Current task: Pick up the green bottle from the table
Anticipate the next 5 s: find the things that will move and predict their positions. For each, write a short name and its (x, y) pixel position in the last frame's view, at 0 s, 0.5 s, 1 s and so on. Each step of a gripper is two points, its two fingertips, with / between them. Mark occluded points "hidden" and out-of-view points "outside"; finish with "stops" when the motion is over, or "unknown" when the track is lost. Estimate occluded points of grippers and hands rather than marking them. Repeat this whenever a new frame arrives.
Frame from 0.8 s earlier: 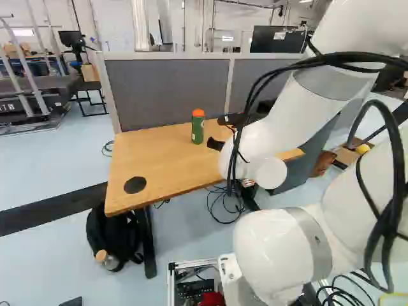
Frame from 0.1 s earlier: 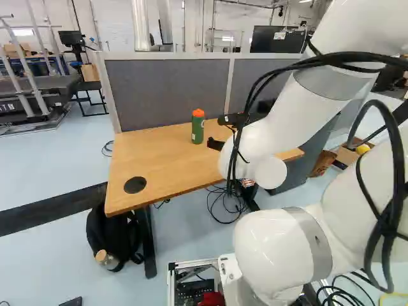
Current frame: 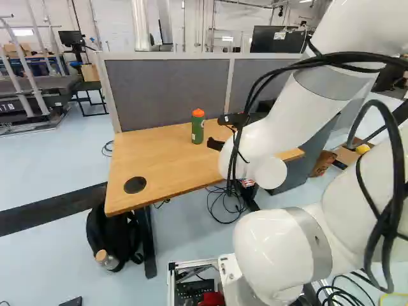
robot's right gripper: (209, 140)/(237, 140) (209, 140)/(237, 140) (208, 136)/(235, 135) (199, 130)/(224, 128) (190, 126)/(214, 123) (187, 123)/(209, 120) (185, 126)/(206, 123) (185, 127)/(206, 124) (189, 126)/(201, 124) (190, 125)/(200, 124) (194, 122)/(204, 121)

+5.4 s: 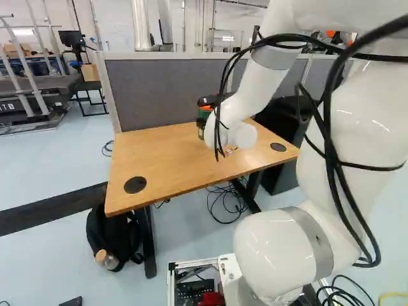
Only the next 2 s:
green bottle with orange cap: (205, 122) (207, 122) (210, 122) (216, 128) (222, 136)
robot's right gripper: (197, 121)/(207, 119) (200, 118)/(211, 117) (201, 119)/(212, 118) (205, 125)/(217, 123) (213, 135)/(225, 134)

